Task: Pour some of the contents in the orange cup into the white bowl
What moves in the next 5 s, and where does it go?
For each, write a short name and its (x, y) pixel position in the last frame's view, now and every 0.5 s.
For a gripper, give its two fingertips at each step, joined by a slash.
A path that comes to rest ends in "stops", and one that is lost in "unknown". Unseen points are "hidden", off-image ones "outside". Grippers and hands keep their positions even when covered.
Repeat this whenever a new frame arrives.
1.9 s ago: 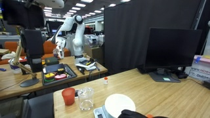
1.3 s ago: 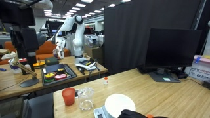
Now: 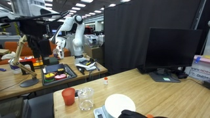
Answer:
gripper: (48, 63)/(39, 58) (49, 64)/(40, 58) (47, 78)/(38, 72) (46, 80)/(37, 75) (50, 83)/(43, 77) (57, 95)/(54, 87) (57, 95)/(55, 87) (62, 91)/(60, 85) (58, 91)/(56, 85) (58, 93)/(56, 86) (57, 96)/(55, 89)

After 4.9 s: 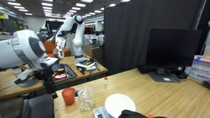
orange plastic cup: (69, 96) (69, 96) (69, 96) (69, 96) (72, 95) (76, 93) stops
gripper: (56, 96)/(55, 89) (60, 95)/(59, 89) (63, 101)/(62, 94) (67, 101)/(66, 94) (68, 101)/(67, 94) (69, 101)/(68, 96) (68, 101)/(68, 100) (64, 98)/(63, 94) (67, 94)/(65, 87) (72, 95)/(71, 88) (76, 96)/(76, 88)

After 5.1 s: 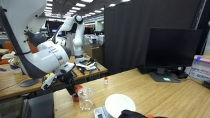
orange plastic cup: (77, 93) (77, 93) (76, 92) (79, 86) (82, 81) (84, 76) (87, 75) (89, 75) (92, 74) (97, 72) (99, 72)
gripper: (76, 96)/(76, 88) (77, 96)/(76, 90) (76, 95)/(75, 89) (76, 88)/(74, 83) (78, 78)/(75, 73) (87, 78)/(83, 73) (94, 78)/(89, 72) (93, 78)/(88, 72) (92, 76)/(88, 70) (98, 76)/(96, 68) (99, 81)/(100, 73)

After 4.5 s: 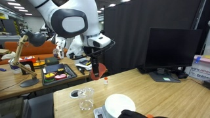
orange plastic cup: (98, 71) (99, 72) (101, 73) (102, 75) (105, 78) (108, 80) (109, 80) (109, 81) (109, 83) stops
gripper: (98, 76)/(96, 68) (99, 81)/(100, 73) (98, 81)/(100, 73) (98, 80)/(102, 72) (102, 86)/(109, 77) (102, 86)/(108, 77) (102, 86)/(109, 77) (102, 85)/(110, 77) (100, 86)/(110, 80) (102, 87)/(112, 81) (102, 87)/(112, 81)

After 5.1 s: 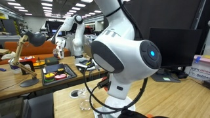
orange plastic cup: (109, 84) (111, 81) (112, 80) (112, 79) (113, 78) (113, 78) (116, 82) (118, 86) (120, 91) (118, 82) (107, 84)
small dark beans: hidden hidden hidden hidden hidden (115, 108) (116, 108) (118, 109) stops
gripper: (101, 87)/(112, 81) (104, 83)/(115, 79) (103, 81)/(114, 78) (104, 80)/(115, 78) (103, 79)/(114, 77) (104, 79)/(116, 77) (108, 84)/(120, 81) (112, 90)/(122, 83) (115, 96)/(122, 86) (115, 89)/(119, 78) (105, 90)/(107, 81)

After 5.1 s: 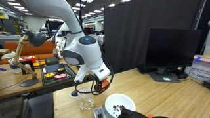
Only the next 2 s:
orange plastic cup: (103, 85) (102, 86) (101, 89) (101, 91) (101, 91)

